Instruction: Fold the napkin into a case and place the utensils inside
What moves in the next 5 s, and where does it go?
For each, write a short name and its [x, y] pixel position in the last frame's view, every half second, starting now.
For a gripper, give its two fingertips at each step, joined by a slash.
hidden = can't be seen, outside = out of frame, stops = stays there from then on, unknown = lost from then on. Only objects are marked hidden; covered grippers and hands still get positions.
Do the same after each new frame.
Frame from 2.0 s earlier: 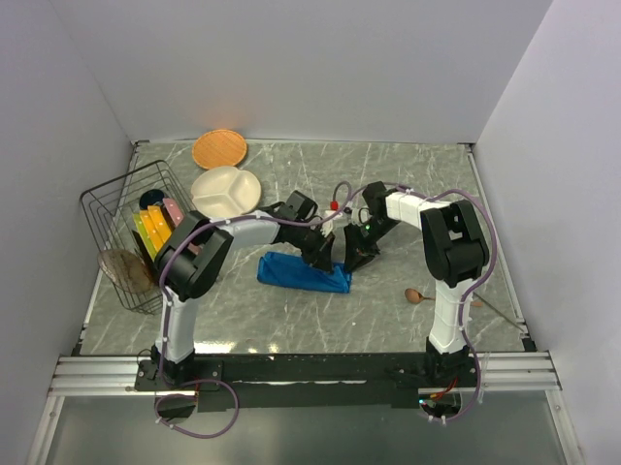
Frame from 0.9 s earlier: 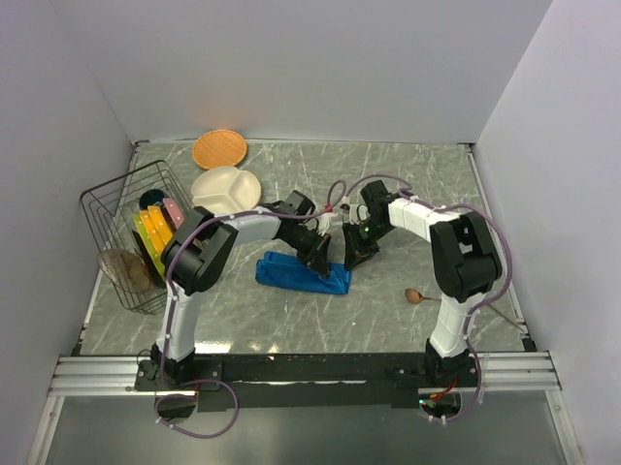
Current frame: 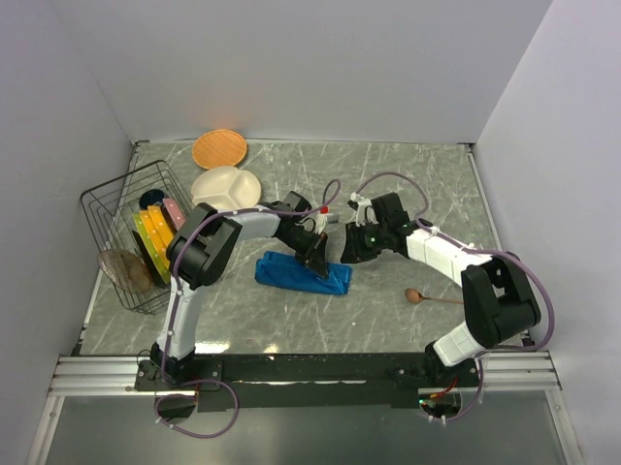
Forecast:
robot's left gripper: [327, 278]/[327, 278] [326, 277]/[326, 277] [326, 277]/[326, 277] [326, 277]/[326, 277] [326, 277]/[326, 277] [326, 277]/[326, 277] [326, 277]/[326, 277] [326, 276]/[326, 276] [329, 271]/[330, 271] [322, 261]/[329, 262] [310, 257]/[310, 257]
robot's right gripper: [341, 260]/[345, 259] [334, 263]/[338, 261] [333, 273]/[338, 270] [337, 270]/[337, 270] [336, 268]/[337, 266] [332, 272]/[337, 269] [335, 267]/[335, 267] stops

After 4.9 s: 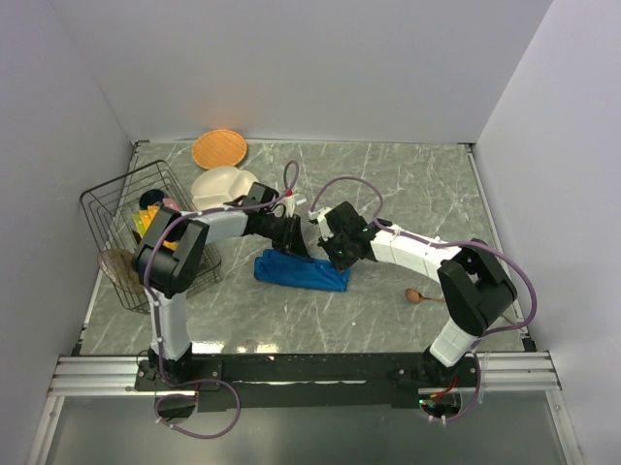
robot's left gripper: [309, 258]/[310, 258] [324, 265]/[324, 265] [327, 261]/[327, 261] [322, 259]/[322, 259] [332, 268]/[332, 268] [310, 240]/[316, 237] [273, 234]/[277, 237] [285, 239]/[288, 245] [288, 247]/[291, 253] [290, 256]/[292, 260] [292, 257]/[292, 257]

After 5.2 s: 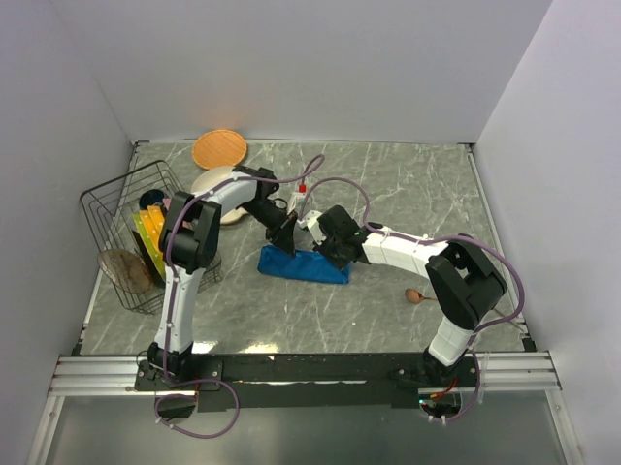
robot's left gripper: [295, 256]/[295, 256] [296, 258]/[296, 258] [297, 260]/[297, 260] [297, 259]/[297, 259] [299, 254]/[300, 254] [293, 234]/[297, 237] [297, 248]/[301, 252] [296, 245]/[297, 246] [294, 237]/[296, 237] [290, 234]/[291, 234] [292, 259]/[292, 259]
robot's right gripper: [335, 260]/[335, 260] [334, 258]/[335, 257] [326, 259]/[336, 247] [329, 262]/[333, 256] [330, 259]/[331, 258] [330, 258]/[331, 258] [330, 256]/[331, 255] [328, 255]/[334, 246] [320, 239]/[323, 236] [322, 263]/[324, 262] [325, 261]/[327, 261]

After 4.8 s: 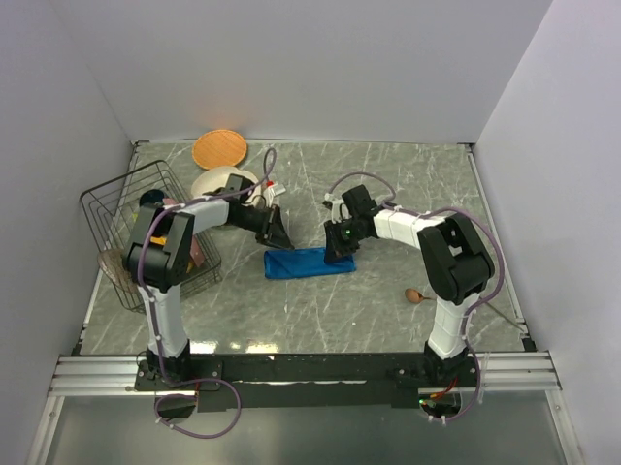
robot's left gripper: [293, 249]/[294, 249] [292, 259]/[292, 259] [293, 257]/[293, 257] [290, 234]/[294, 238] [299, 237]/[300, 246] [300, 247]/[300, 252] stops
robot's right gripper: [325, 261]/[327, 261] [328, 247]/[334, 247] [328, 251]/[332, 253] [331, 244]/[338, 245] [342, 236]/[357, 238] [342, 227]/[357, 228] [329, 231]/[342, 231] [313, 240]/[322, 238] [310, 245]/[319, 245] stops

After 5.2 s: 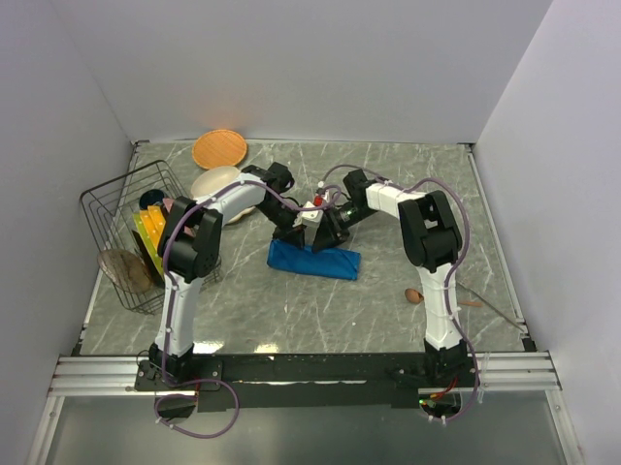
blue folded napkin: [313, 261] [313, 261] [321, 250] [328, 240] [329, 239] [329, 240] [327, 242] [325, 245] [323, 248] [323, 253] [320, 257]
robot's left gripper: [304, 248]/[304, 248] [304, 243]/[303, 248] [267, 174]/[273, 187] [252, 179]/[261, 186] [251, 186]/[260, 191] [287, 210]/[294, 213] [296, 226]/[302, 227] [293, 222]/[302, 225] [273, 219]/[280, 224] [287, 229]/[293, 235] [296, 227]/[303, 234]
robot's right gripper: [312, 251]/[318, 252] [316, 251]/[316, 251] [327, 221]/[327, 221] [330, 233]/[330, 233] [321, 254]/[327, 236] [352, 225]/[355, 217] [353, 270]/[354, 262] [339, 277]/[343, 262] [350, 256]/[360, 237] [337, 281]/[343, 263] [328, 293]/[335, 277]

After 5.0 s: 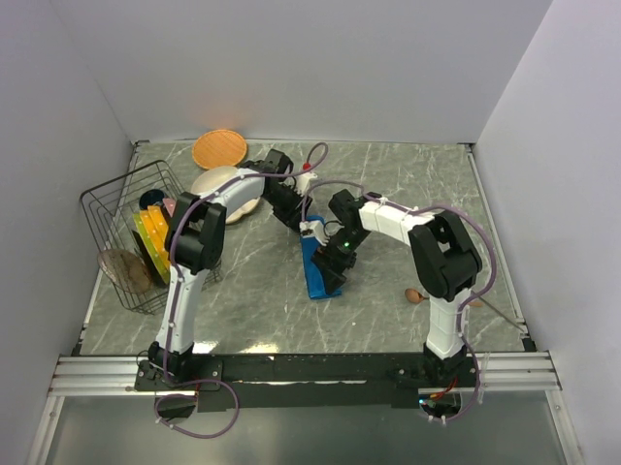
silver fork: [489, 305] [489, 305] [489, 305] hidden hidden hidden [430, 201] [351, 181] [346, 181] [346, 187] [346, 191]
robot's left gripper: [297, 227]/[304, 233] [286, 214]/[296, 221] [285, 203]/[294, 214] [288, 199]/[297, 208] [286, 205]/[295, 214] [277, 188]/[289, 195] [284, 128]/[293, 135] [327, 155]/[329, 157] [343, 160]/[342, 160] [350, 166]/[349, 166] [351, 171]/[351, 171]
robot's right gripper: [327, 294]/[335, 277] [365, 260]/[377, 239] [449, 282]/[464, 265] [479, 299]/[488, 292] [479, 298]/[485, 294] [481, 272]/[481, 272] [412, 175]/[412, 175] [347, 171]/[347, 171] [345, 170]/[345, 170] [345, 178]/[345, 178] [345, 182]/[345, 182]

